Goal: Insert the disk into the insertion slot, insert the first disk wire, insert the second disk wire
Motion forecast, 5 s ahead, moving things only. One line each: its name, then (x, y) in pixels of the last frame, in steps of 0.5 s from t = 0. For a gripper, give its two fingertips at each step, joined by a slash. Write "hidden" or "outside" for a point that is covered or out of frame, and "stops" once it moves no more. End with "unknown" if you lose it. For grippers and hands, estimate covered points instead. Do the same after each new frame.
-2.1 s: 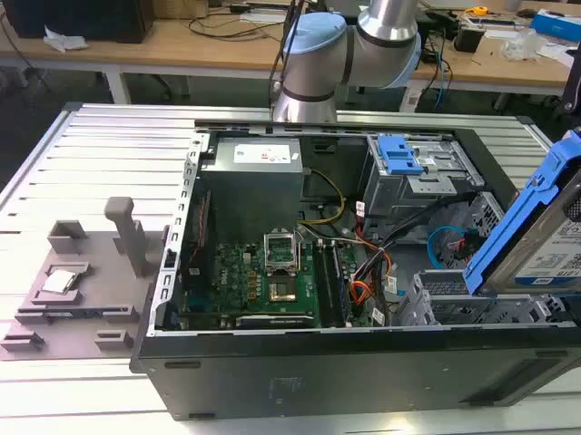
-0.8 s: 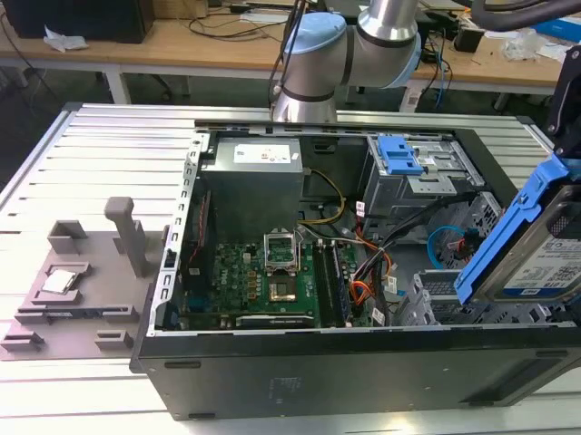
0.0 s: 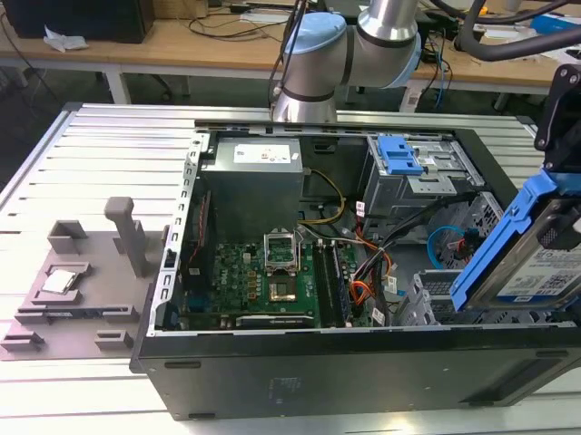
hard disk in blue caddy: (557, 241) (554, 242) (552, 242) (547, 242) (534, 235) (522, 229) (513, 226) (506, 227) (500, 233) (496, 242) (494, 245)
gripper: (531, 213)/(549, 240) (529, 216)/(546, 243) (525, 219)/(543, 245) (520, 215)/(537, 241) (513, 211)/(530, 237) (497, 199)/(512, 223) (490, 197)/(503, 220) (481, 198)/(494, 221) (476, 204)/(488, 227) (469, 214)/(481, 237) (467, 218)/(478, 241)

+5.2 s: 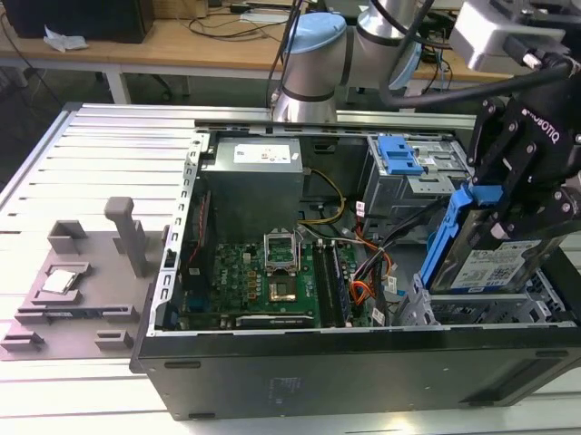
hard disk in blue caddy: (494, 246) (492, 250) (487, 259) (478, 276) (468, 293) (461, 306) stops
gripper: (466, 219)/(477, 242) (464, 220)/(475, 243) (460, 228)/(470, 251) (458, 231)/(468, 254) (457, 231)/(468, 254) (456, 228)/(469, 257) (457, 232)/(467, 254) (462, 243)/(462, 243) (462, 243)/(462, 243) (464, 243)/(465, 244) (476, 243)/(476, 243)

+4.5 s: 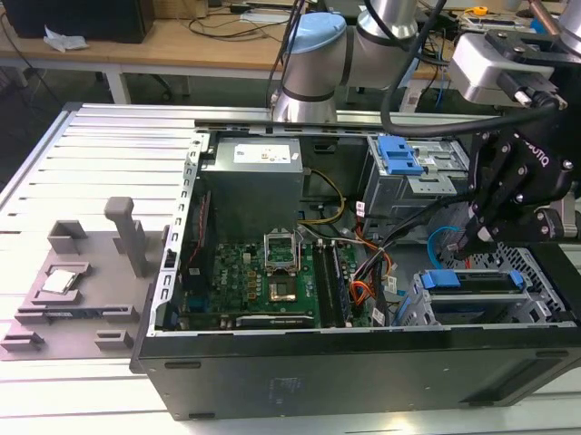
gripper: (464, 243)/(465, 244) (476, 243)/(476, 243) (488, 243)/(488, 243) (498, 242)/(499, 242) (502, 242)/(502, 243) (502, 242)/(502, 243) (502, 242)/(502, 243) (502, 242)/(503, 243) (503, 237)/(503, 238) (495, 234)/(495, 234) (493, 234)/(493, 235)

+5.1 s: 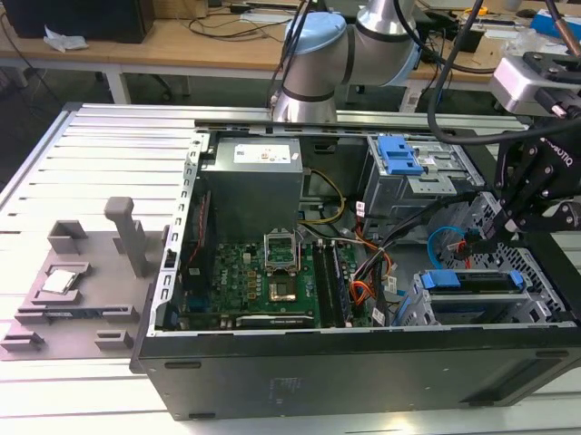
gripper: (492, 234)/(493, 235) (491, 232)/(494, 237) (487, 227)/(495, 242) (481, 231)/(488, 247) (478, 235)/(486, 250) (478, 235)/(486, 250) (481, 240)/(483, 245) (481, 240)/(483, 245) (486, 240)/(489, 245) (489, 246)/(492, 251) (490, 253)/(493, 258)

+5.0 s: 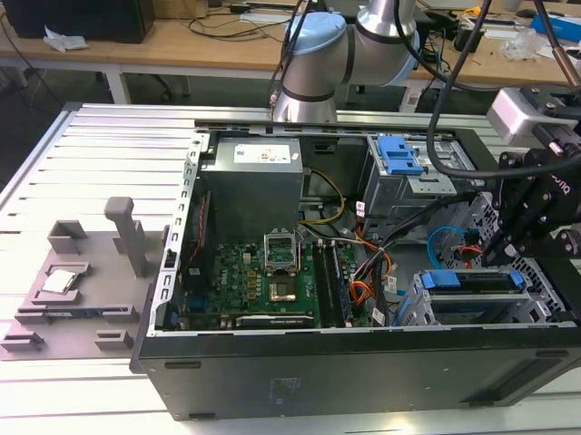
gripper: (490, 253)/(493, 258) (491, 258)/(494, 263) (491, 261)/(494, 267) (490, 264)/(493, 270) (491, 266)/(494, 272) (490, 269)/(493, 274) (488, 266)/(494, 277) (496, 257)/(502, 268) (501, 250)/(507, 262) (504, 254)/(504, 255) (505, 254)/(505, 254)

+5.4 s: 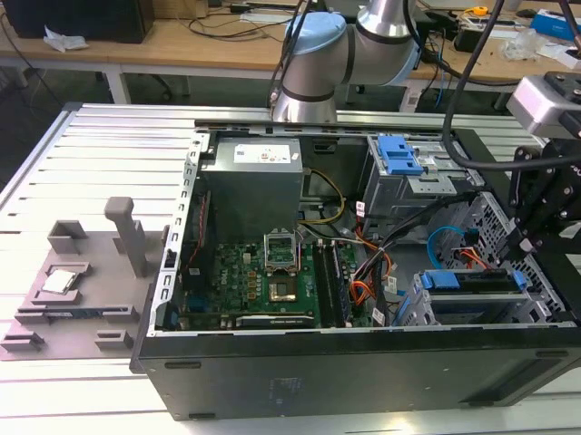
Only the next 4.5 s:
gripper: (506, 252)/(506, 253) (508, 249)/(509, 250) (509, 249)/(509, 249) (509, 249)/(509, 249) (509, 249)/(509, 249) (501, 249)/(501, 249) (501, 249)/(501, 249) (500, 249)/(501, 249) (494, 237)/(505, 258) (486, 227)/(497, 246)

